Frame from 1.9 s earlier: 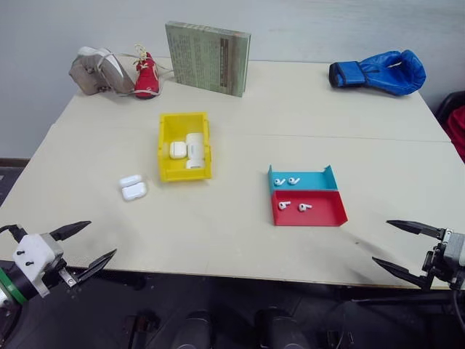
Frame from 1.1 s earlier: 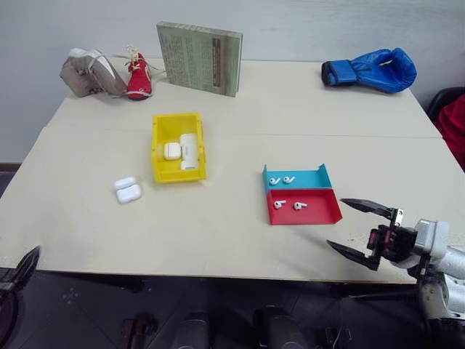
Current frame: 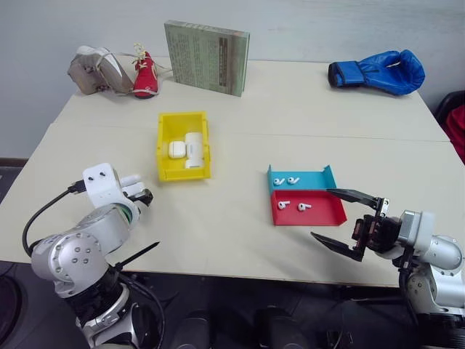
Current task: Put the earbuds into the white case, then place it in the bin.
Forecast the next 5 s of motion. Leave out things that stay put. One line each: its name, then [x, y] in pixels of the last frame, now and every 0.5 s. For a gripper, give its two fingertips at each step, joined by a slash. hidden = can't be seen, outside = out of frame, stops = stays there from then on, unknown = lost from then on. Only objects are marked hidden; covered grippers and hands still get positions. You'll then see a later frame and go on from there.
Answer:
white earbud charging case: [132, 187] [134, 185] [139, 184] [137, 184] [133, 179] [127, 161] [182, 184] [237, 206] [246, 213] stops
left gripper: [115, 190]/[148, 191] [118, 189]/[152, 189] [123, 185]/[156, 182] [124, 187]/[156, 184] [124, 184]/[148, 180] [118, 166]/[145, 165] [176, 179]/[197, 197] [234, 191]/[248, 228] [243, 197]/[256, 236] stops
right gripper: [326, 190]/[310, 232] [328, 190]/[311, 230] [330, 183]/[309, 227] [330, 185]/[310, 228] [331, 181]/[311, 223] [338, 189]/[318, 230] [350, 197]/[333, 237] [362, 204]/[347, 243] [335, 201]/[328, 233] [313, 197]/[309, 219] [304, 196]/[303, 214]

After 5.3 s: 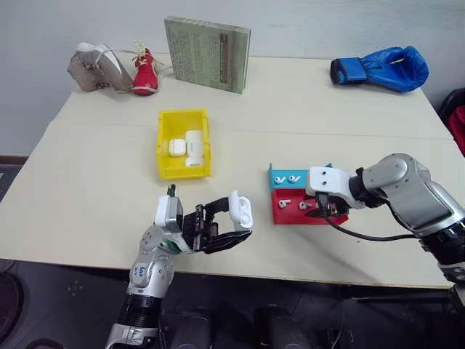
white earbud charging case: [240, 211] [240, 209] [239, 208] [238, 208] [246, 191] [251, 182] [254, 181] [255, 182] [256, 186] [254, 186] [223, 187]
white earbud: [304, 206] [304, 205] [304, 205] [304, 205] [294, 169] [272, 154] [263, 160] [265, 167] [265, 172] [261, 176] [227, 179]
left gripper: [238, 198]/[252, 232] [237, 196]/[252, 230] [237, 195]/[252, 228] [235, 196]/[251, 229] [242, 179]/[258, 214] [247, 173]/[263, 207] [250, 171]/[266, 207] [251, 173]/[267, 208] [251, 176]/[267, 210] [249, 175]/[266, 211] [219, 177]/[235, 208]
right gripper: [304, 197]/[304, 214] [301, 199]/[302, 214] [300, 199]/[300, 211] [299, 200]/[299, 209] [289, 160]/[287, 174] [267, 143]/[264, 159] [259, 149]/[256, 165] [262, 157]/[258, 172] [263, 161]/[259, 177] [271, 156]/[265, 194] [386, 200]/[366, 231]

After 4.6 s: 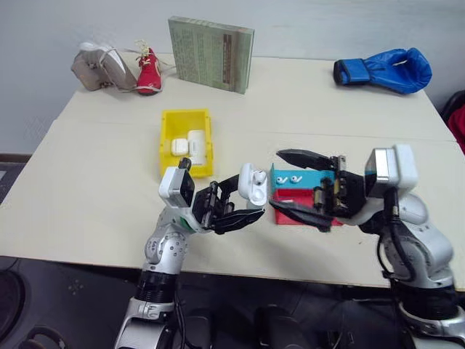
white earbud charging case: [253, 185] [215, 187] [219, 188] [220, 189] [221, 190] [221, 190] [219, 189] [219, 183] [224, 171] [240, 155] [243, 159]
white earbud: [259, 177] [219, 180] [224, 180] [224, 181] [225, 182] [225, 182] [222, 181] [222, 175] [227, 161] [246, 147] [249, 151]
white earbud: [296, 179] [296, 180] [293, 179] [291, 179] [290, 178] [289, 178] [289, 178] [295, 165] [307, 129] [264, 146] [254, 157]
left gripper: [248, 174]/[265, 210] [211, 177]/[227, 207] [216, 178]/[232, 208] [217, 179]/[234, 208] [217, 180]/[235, 209] [218, 181]/[234, 209] [215, 179]/[233, 207] [215, 173]/[234, 202] [219, 161]/[239, 191] [235, 147]/[255, 178] [237, 151]/[257, 181]
right gripper: [275, 153]/[268, 201] [413, 212]/[391, 238] [344, 137]/[328, 170] [321, 149]/[312, 176] [298, 160]/[297, 182] [284, 168]/[288, 185] [284, 171]/[286, 183] [291, 160]/[292, 169] [304, 123]/[303, 134] [260, 137]/[262, 148] [253, 148]/[253, 159]

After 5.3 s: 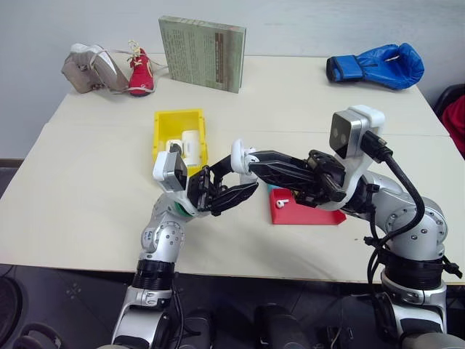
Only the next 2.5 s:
white earbud charging case: [244, 161] [244, 161] [251, 198] [266, 204] [202, 153] [178, 119]
left gripper: [238, 153]/[259, 183] [238, 153]/[259, 185] [251, 185]/[256, 216] [267, 189]/[270, 220] [194, 145]/[214, 163] [168, 118]/[190, 126]
right gripper: [249, 154]/[248, 166] [255, 151]/[257, 167] [299, 165]/[296, 188] [259, 205]/[259, 209] [346, 199]/[337, 211] [373, 172]/[337, 206]

